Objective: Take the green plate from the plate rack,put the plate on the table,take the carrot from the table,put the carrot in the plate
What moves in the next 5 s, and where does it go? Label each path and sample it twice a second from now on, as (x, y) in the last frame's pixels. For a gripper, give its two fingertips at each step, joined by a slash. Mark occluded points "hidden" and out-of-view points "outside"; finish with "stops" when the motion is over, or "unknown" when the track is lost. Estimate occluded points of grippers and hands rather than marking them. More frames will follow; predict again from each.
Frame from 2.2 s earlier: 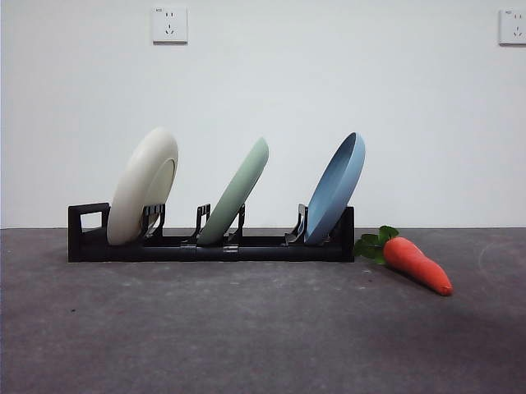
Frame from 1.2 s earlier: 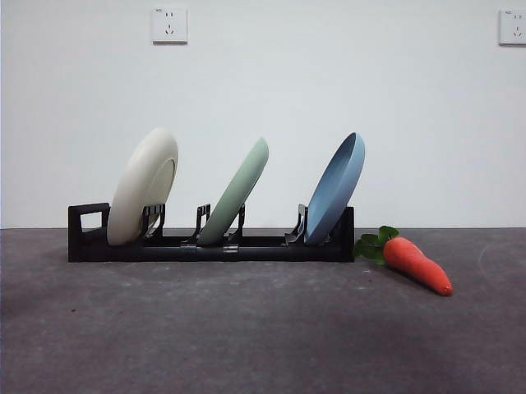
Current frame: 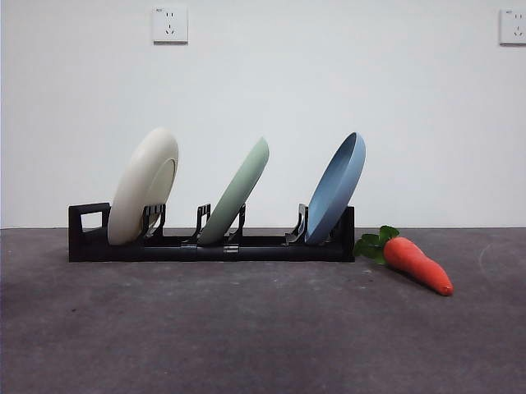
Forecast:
green plate: (233, 191) (233, 191) (233, 191) (233, 191) (234, 186) (238, 135) (238, 79) (234, 157) (245, 268) (246, 281) (246, 281)
left gripper: outside outside (228, 137)/(278, 129) (240, 167)/(271, 166) (252, 161)/(260, 165) (255, 100)/(263, 104) (257, 38)/(265, 46) (252, 140)/(261, 156) (244, 270)/(253, 292) (254, 233)/(276, 257) outside

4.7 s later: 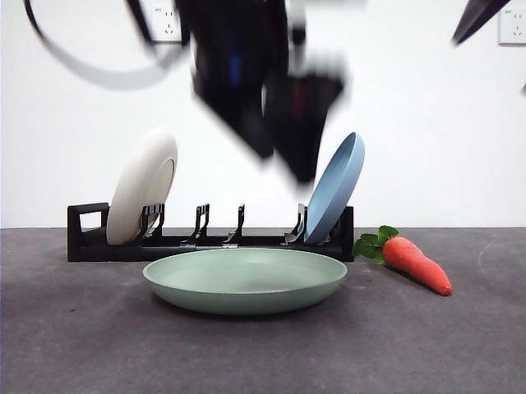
orange carrot with green leaves: (406, 260) (406, 260) (403, 258) (330, 197) (239, 203) (236, 263) stops
right gripper: (454, 44)/(523, 89) (379, 217)/(444, 226) (385, 259)/(427, 258) (314, 199)/(352, 195) (225, 207)/(262, 201) (253, 249)/(290, 244) (412, 133)/(453, 146) outside outside outside outside

